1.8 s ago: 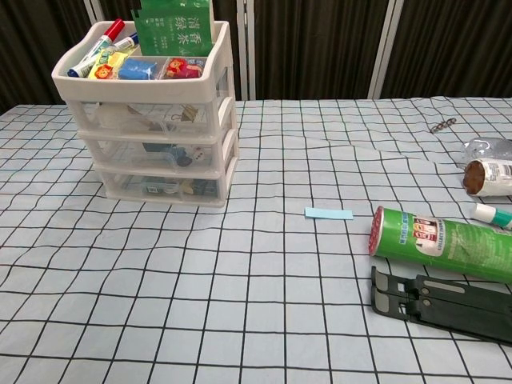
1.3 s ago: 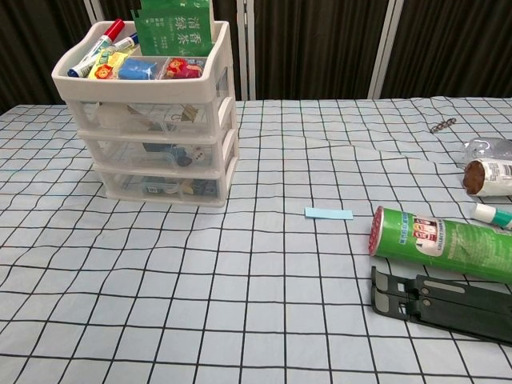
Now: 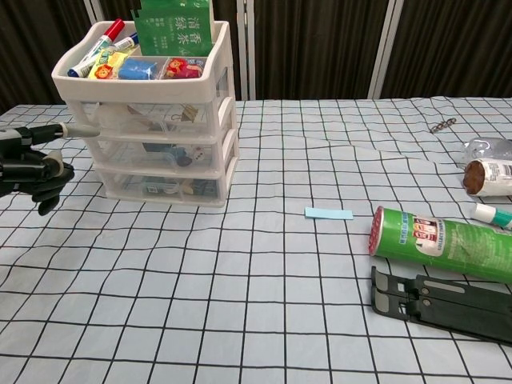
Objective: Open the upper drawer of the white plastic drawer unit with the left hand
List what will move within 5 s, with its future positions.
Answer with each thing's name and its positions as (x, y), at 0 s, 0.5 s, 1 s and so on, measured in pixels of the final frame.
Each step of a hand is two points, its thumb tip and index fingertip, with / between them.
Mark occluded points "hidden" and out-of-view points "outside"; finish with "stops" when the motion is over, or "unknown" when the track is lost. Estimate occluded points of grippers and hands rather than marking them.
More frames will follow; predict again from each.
clear plastic drawer: (150, 114) (150, 114) (150, 114) (150, 114) (150, 118) (150, 121) (150, 121) (150, 121) (151, 124) (148, 128) (144, 131)
small white object with black loop: (112, 115) (112, 115) (112, 115) (112, 116) (113, 119) (112, 122) (112, 122) (112, 122) (114, 126) (111, 130) (107, 134)
wooden pen with red tip: (142, 118) (142, 118) (142, 118) (142, 119) (141, 121) (141, 123) (141, 123) (141, 123) (141, 126) (139, 131) (136, 135)
left robot hand: (58, 151)/(99, 132) (98, 146)/(137, 129) (123, 146)/(157, 129) (134, 149)/(167, 135) (134, 150)/(171, 137) (126, 156)/(167, 142) (121, 156)/(160, 141) (127, 151)/(167, 135) (138, 155)/(176, 141) (131, 161)/(174, 150) (120, 166)/(168, 160)

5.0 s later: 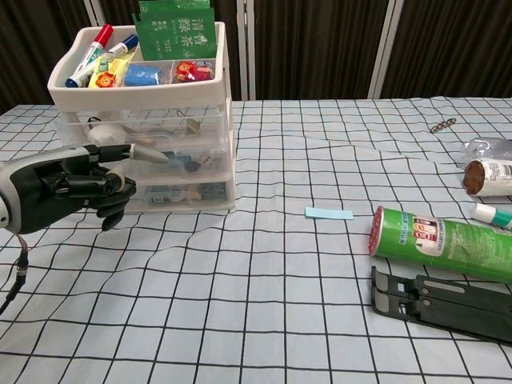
clear plastic drawer: (144, 131) (144, 131) (144, 131) (144, 132) (142, 136) (138, 146) (134, 153) (128, 155) (125, 162) stops
small white object with black loop: (107, 134) (107, 134) (107, 134) (107, 134) (104, 140) (97, 153) (90, 162) (86, 160) (82, 169) stops
wooden pen with red tip: (136, 135) (136, 135) (136, 135) (136, 135) (134, 141) (130, 153) (124, 161) (119, 163) (117, 172) stops
left robot hand: (120, 166)/(168, 160) (77, 166)/(131, 151) (55, 151)/(108, 127) (62, 132)/(110, 111) (76, 135)/(122, 132) (74, 135)/(119, 151) (69, 142)/(115, 159) (60, 146)/(115, 149) (51, 153)/(107, 168) (52, 156)/(109, 172) (34, 125)/(96, 140)

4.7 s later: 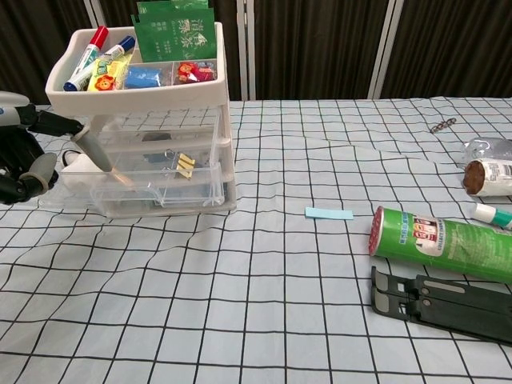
left robot hand: (53, 154)/(110, 170) (21, 106)/(86, 121) (17, 38)/(77, 67) (61, 24)/(105, 57) (81, 46)/(121, 78) (64, 104)/(139, 18) (60, 122)/(151, 17) (58, 145)/(157, 54) (54, 154)/(150, 74) (53, 167)/(151, 97) (64, 168)/(160, 100)

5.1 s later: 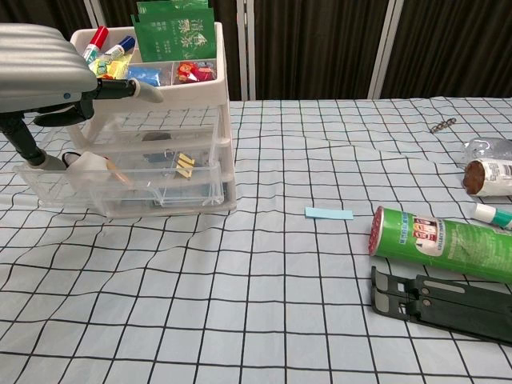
small white object with black loop: (86, 170) (100, 169) (114, 167) (121, 167) (120, 167) (120, 167) (120, 167) (120, 167) (114, 166) (110, 148) (88, 93)
wooden pen with red tip: (117, 172) (125, 167) (135, 162) (140, 160) stops
left robot hand: (66, 168)/(162, 100) (83, 168)/(176, 100) (100, 167)/(191, 100) (106, 165)/(188, 104) (94, 164)/(146, 121) (90, 168)/(110, 141) (94, 172)/(119, 148) (98, 178)/(131, 156) (100, 176)/(118, 159) (96, 157)/(110, 142) (75, 104)/(86, 84)

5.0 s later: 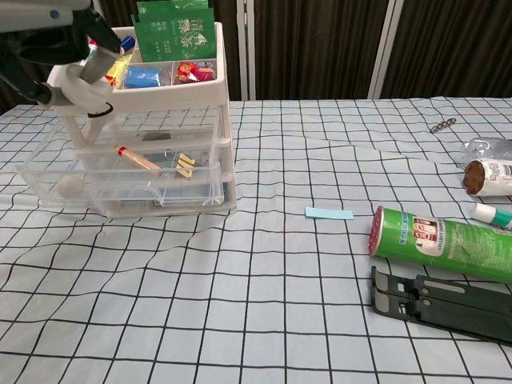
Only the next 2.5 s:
small white object with black loop: (86, 90) (6, 92) hidden hidden (54, 236) (39, 240)
left robot hand: (74, 100)/(84, 80) (5, 90)/(5, 71) outside outside (9, 218)/(22, 166) outside

